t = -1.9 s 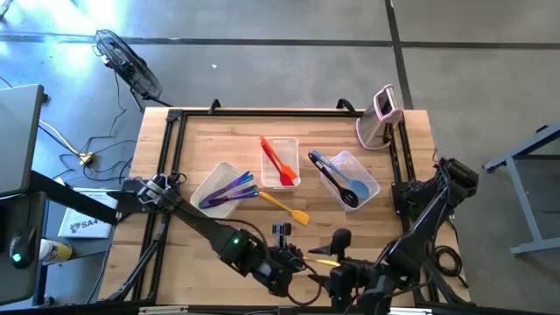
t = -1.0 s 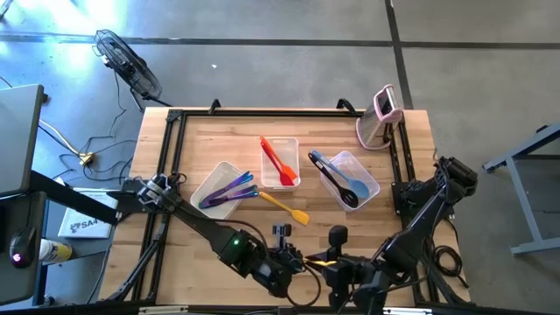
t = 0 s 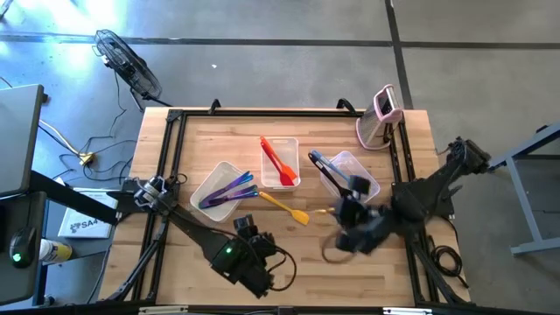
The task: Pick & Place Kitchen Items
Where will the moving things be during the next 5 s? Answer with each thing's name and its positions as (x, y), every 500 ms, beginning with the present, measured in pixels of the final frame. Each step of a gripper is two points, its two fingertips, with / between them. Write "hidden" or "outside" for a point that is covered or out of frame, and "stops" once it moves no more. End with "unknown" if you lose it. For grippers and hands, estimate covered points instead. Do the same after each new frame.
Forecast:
yellow spoon: (329, 211) (307, 190) (284, 169) (277, 170) (278, 172) (284, 171) stops
robot's left gripper: (261, 233)/(264, 247) (250, 241)/(253, 254) (239, 244)/(243, 256) (243, 250)/(248, 263) (243, 252)/(248, 265) (242, 254)/(247, 267) (243, 255)/(248, 268) (245, 254)/(249, 267) (245, 254)/(250, 266) (247, 251)/(252, 263) (254, 244)/(259, 256)
robot's right gripper: (328, 211)/(329, 208) (302, 161)/(303, 158) (278, 164)/(278, 162) (271, 172)/(271, 170) (271, 175)/(271, 172) (274, 173)/(275, 169) (277, 172)/(281, 159) (277, 172)/(282, 154) (277, 159)/(284, 141) (280, 144)/(288, 124) (325, 181)/(331, 157)

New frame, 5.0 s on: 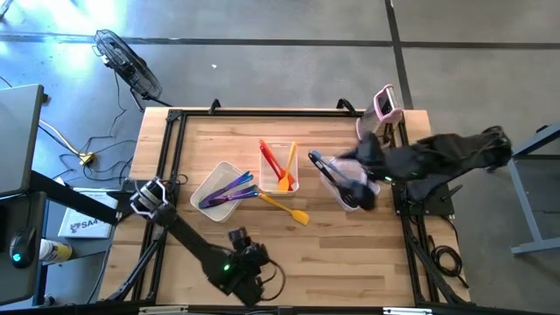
robot's left gripper: (254, 244)/(259, 256) (293, 224)/(288, 236) (304, 210)/(298, 221) (308, 213)/(301, 223) (304, 212)/(298, 222) (301, 212)/(296, 222) (301, 209)/(297, 220) (299, 211)/(295, 221) (297, 214)/(296, 218) (296, 218)/(295, 219) (294, 220)/(294, 220)
robot's right gripper: (325, 181)/(331, 157) (360, 246)/(359, 219) (361, 305)/(357, 276) (356, 304)/(355, 276) stops

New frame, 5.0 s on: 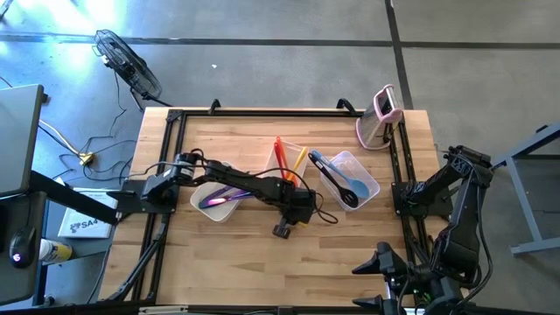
robot's left gripper: (294, 220)/(294, 220) (294, 220)/(294, 220) (294, 220)/(294, 220) (294, 221)/(294, 221) (294, 217)/(294, 218) (297, 213)/(296, 215) (298, 211)/(297, 213) (299, 211)/(298, 214) stops
robot's right gripper: (354, 301)/(353, 274) (346, 286)/(348, 259) (336, 250)/(336, 236) (329, 244)/(329, 233) (320, 265)/(322, 253) (322, 278)/(323, 265) stops

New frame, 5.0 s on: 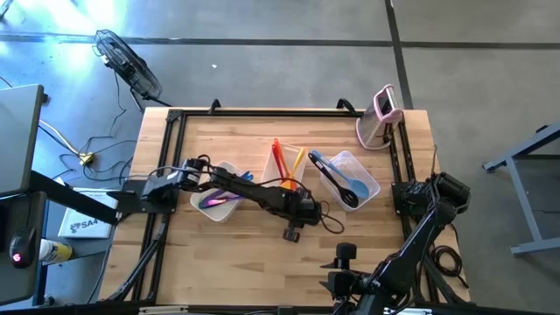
robot's left gripper: (302, 208)/(301, 211) (305, 199)/(305, 202) (305, 198)/(304, 201) (306, 193)/(304, 203) (301, 196)/(301, 207) (300, 197)/(300, 208) (297, 199)/(298, 209) (297, 200)/(298, 210) (297, 202)/(298, 207) (297, 204)/(297, 204) (299, 207)/(299, 207)

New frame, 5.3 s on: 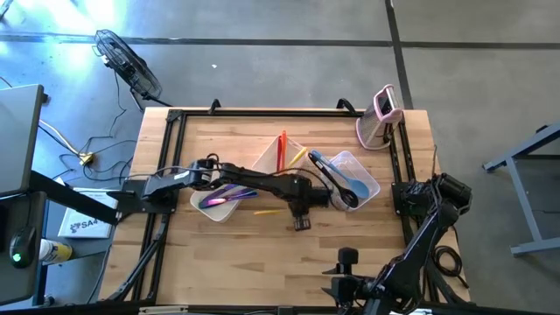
yellow spatula: (283, 209) (289, 182) (296, 155) (299, 140) (287, 139) (271, 141) (265, 149) (273, 161) (284, 172) stops
robot's left gripper: (300, 213)/(300, 214) (306, 216)/(306, 217) (308, 175)/(308, 176) (326, 136)/(326, 137) (316, 141)/(317, 141) (292, 139)/(293, 140) (286, 150)/(287, 150) (284, 155)/(286, 159) (294, 156)/(295, 160) (298, 155)/(298, 156) (247, 171)/(247, 171)
robot's right gripper: (323, 288)/(323, 274) (326, 294)/(326, 280) (326, 292)/(327, 278) (328, 294)/(330, 280) (335, 298)/(337, 283) (326, 282)/(329, 270) (321, 272)/(323, 265) (320, 272)/(322, 265) (321, 267)/(323, 260) (351, 221)/(352, 220) (372, 191)/(372, 191)

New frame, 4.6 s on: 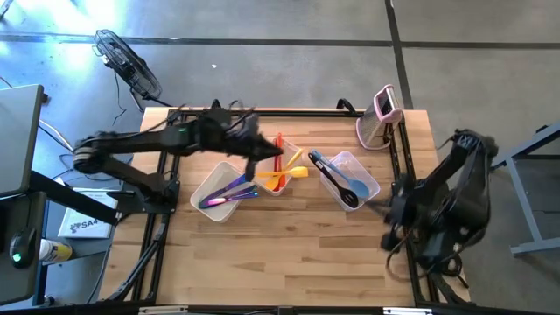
robot's left gripper: (288, 154)/(288, 154) (240, 176)/(240, 176) (228, 211)/(228, 211) (224, 211)/(224, 211) (227, 202)/(227, 202) (221, 197)/(221, 197) (216, 206)/(216, 206) (214, 212)/(214, 212) stops

